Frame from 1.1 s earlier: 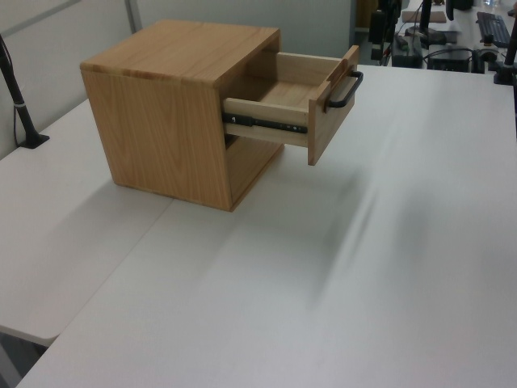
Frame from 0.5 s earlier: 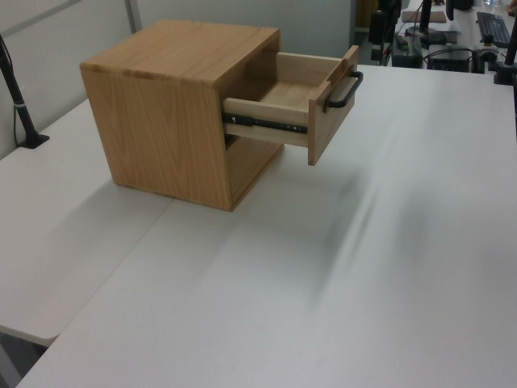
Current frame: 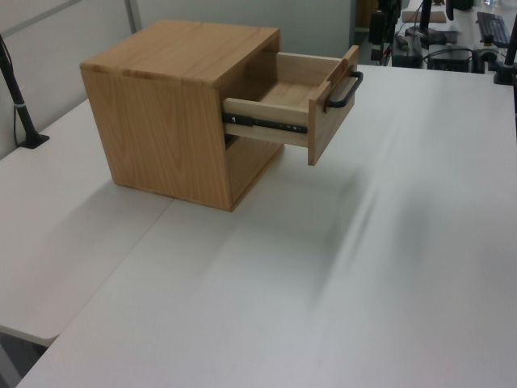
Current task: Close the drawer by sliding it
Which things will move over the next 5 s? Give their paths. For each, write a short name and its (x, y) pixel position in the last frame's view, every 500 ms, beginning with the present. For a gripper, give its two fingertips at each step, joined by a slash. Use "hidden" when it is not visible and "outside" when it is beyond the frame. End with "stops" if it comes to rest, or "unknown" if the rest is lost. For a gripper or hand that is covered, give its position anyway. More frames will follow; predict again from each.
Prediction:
wooden drawer with black handle: (284, 99) (284, 99) (284, 99) (284, 99) (281, 98) (271, 96) (253, 93) (230, 90) (214, 87) (209, 86) (209, 86)
gripper: (387, 43)/(376, 60) (387, 46)/(382, 63) (388, 68)/(388, 83) (374, 89)/(374, 89) (360, 97)/(360, 97) (342, 99)/(341, 99) (324, 96)/(324, 96) (298, 89)/(298, 89) (279, 86)/(279, 86) (273, 86)/(273, 86) (281, 79)/(281, 79)

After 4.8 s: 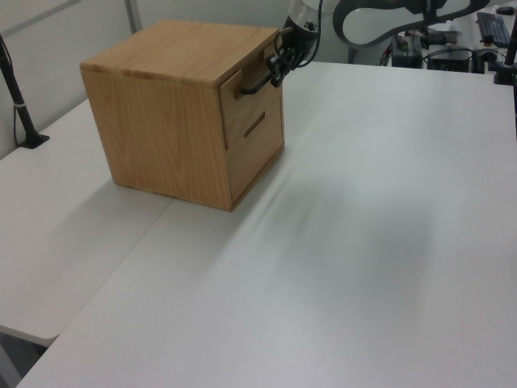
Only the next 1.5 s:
gripper: (274, 84)/(274, 84) (314, 73)/(314, 73) (371, 55)/(356, 68) (397, 53)/(378, 67)

